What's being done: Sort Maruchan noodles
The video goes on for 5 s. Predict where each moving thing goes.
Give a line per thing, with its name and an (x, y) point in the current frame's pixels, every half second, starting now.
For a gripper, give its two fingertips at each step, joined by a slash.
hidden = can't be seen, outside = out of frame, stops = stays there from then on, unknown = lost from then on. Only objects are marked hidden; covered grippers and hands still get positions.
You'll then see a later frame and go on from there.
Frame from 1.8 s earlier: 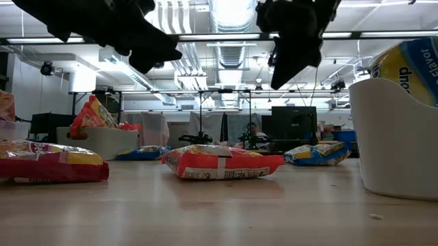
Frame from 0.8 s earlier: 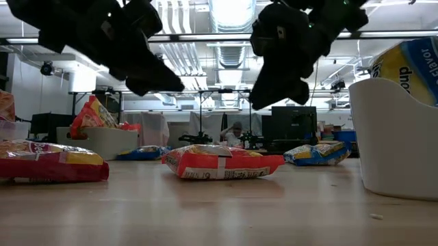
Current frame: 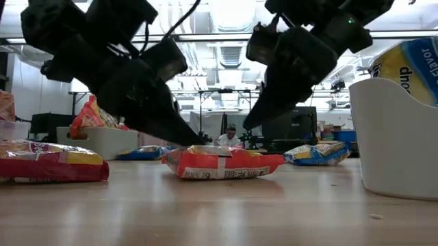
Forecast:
red-orange ramen packet: (220, 163) (215, 161) (211, 159) (211, 159) (210, 158) (210, 157) (209, 155) (209, 151) (211, 143) (216, 128) (216, 127)
robot's left gripper: (202, 143)/(201, 142) (197, 151)/(198, 152) (196, 128)/(198, 130) (181, 123)/(181, 124) (185, 141)/(186, 143) (181, 159)/(182, 162) (180, 161)/(181, 164) (182, 158)/(184, 161) (181, 119)/(182, 120) (179, 74)/(181, 69) (193, 94)/(197, 89)
robot's right gripper: (244, 122)/(244, 125) (243, 117)/(243, 118) (247, 123)/(247, 124) (247, 130)/(250, 132) (231, 125)/(245, 138) (218, 140)/(234, 156) (200, 140)/(214, 161) (202, 144)/(208, 154) (209, 130)/(210, 132) (214, 113)/(214, 113) (215, 115)/(215, 115)

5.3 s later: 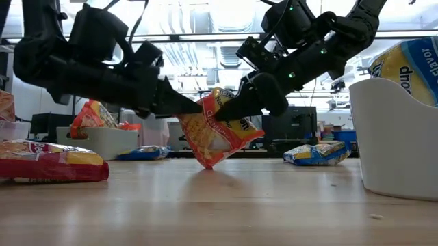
red-orange ramen packet: (217, 127) (218, 124) (219, 116) (211, 84) (177, 59) (134, 73) (111, 95) (109, 114) (109, 121) (111, 116) (109, 117)
robot's left gripper: (195, 111)/(200, 108) (198, 112)/(200, 111) (199, 105)/(199, 105) (194, 69)/(194, 69) (163, 42)/(163, 42) (113, 55)/(115, 55) (103, 79)/(105, 80) (108, 97)/(109, 98) (107, 110)/(108, 111) (104, 101)/(111, 106) (112, 81)/(119, 86)
robot's right gripper: (215, 116)/(215, 115) (215, 113)/(215, 113) (223, 84)/(223, 85) (248, 37)/(248, 44) (254, 41)/(256, 47) (252, 52)/(255, 56) (253, 55)/(257, 58) (254, 59)/(258, 61) (251, 46)/(255, 49) stops

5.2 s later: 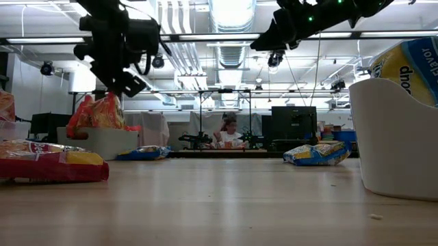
blue and yellow ramen packet: (317, 154) (317, 154) (317, 154) (317, 154) (317, 154) (317, 154) (315, 154) (313, 154) (311, 154) (282, 155) (259, 155)
robot's left gripper: (111, 88)/(118, 93) (110, 103)/(116, 108) (114, 93)/(120, 98) (132, 86)/(137, 89) (160, 66)/(159, 64) (147, 34)/(147, 34) (151, 34)/(151, 34) (165, 45)/(165, 45) (166, 43)/(166, 43) (179, 59)/(179, 59) (207, 90)/(207, 90)
robot's right gripper: (251, 48)/(255, 50) (251, 48)/(255, 50) (251, 47)/(255, 49) (251, 45)/(255, 47) (251, 47)/(255, 48) (251, 45)/(255, 47) (252, 48)/(255, 51) (309, 121)/(309, 121) (320, 164)/(320, 164) (268, 127)/(268, 127) (293, 115)/(294, 115)

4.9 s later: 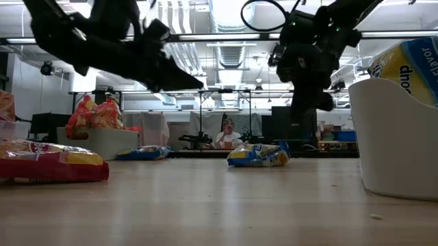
blue and yellow ramen packet: (259, 155) (259, 155) (260, 155) (260, 155) (259, 154) (255, 152) (255, 149) (253, 133) (260, 92) (282, 33) (291, 0)
robot's left gripper: (201, 84)/(201, 84) (225, 115)/(225, 115) (232, 138)/(232, 138) (237, 158)/(237, 158) (236, 159)/(236, 159) (236, 160)/(236, 160) (236, 159)/(236, 159) (229, 144)/(229, 144) (215, 100)/(215, 100) (196, 52)/(196, 52) (198, 44)/(198, 44)
robot's right gripper: (291, 117)/(291, 117) (300, 124)/(306, 131) (279, 136)/(294, 149) (268, 145)/(282, 157) (251, 140)/(261, 154) (247, 154)/(253, 162) (248, 146)/(250, 149) (247, 134)/(247, 135) (252, 89)/(253, 89) (279, 32)/(279, 33) outside

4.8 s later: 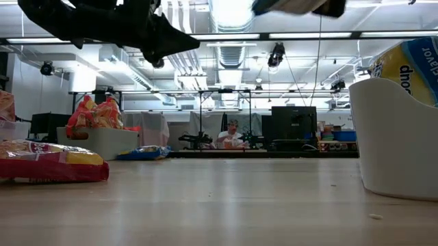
robot's left gripper: (198, 44)/(198, 44) (198, 48)/(198, 48) (198, 47)/(198, 47) (198, 48)/(198, 48) (198, 48)/(198, 48) (198, 51)/(198, 51) (198, 51)/(198, 51) (197, 53)/(197, 53) (197, 54)/(197, 54) (197, 48)/(197, 48) (196, 44)/(196, 44)
robot's right gripper: outside outside outside outside outside outside outside outside outside outside (385, 41)/(385, 41)

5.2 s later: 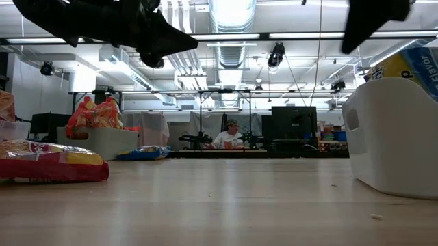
blue and yellow ramen packet: (143, 153) (143, 153) (143, 153) (143, 153) (157, 153) (164, 154) (172, 154) (177, 154) (177, 154) (210, 139) (214, 135)
robot's left gripper: (196, 44)/(196, 44) (190, 65)/(190, 65) (168, 114)/(168, 114) (156, 142)/(156, 142) (164, 156)/(164, 156) (185, 124)/(185, 124) (180, 127)/(181, 128) (180, 147)/(183, 153) (181, 155)/(182, 157) (202, 120)/(202, 120) (205, 108)/(205, 108)
robot's right gripper: (348, 51)/(348, 51) (281, 70)/(281, 70) (266, 48)/(266, 48) (267, 47)/(267, 47) (266, 38)/(266, 38) (267, 36)/(267, 36) (268, 35)/(268, 35) (268, 37)/(268, 37) (269, 37)/(269, 37) (259, 60)/(259, 60) (237, 73)/(236, 76)

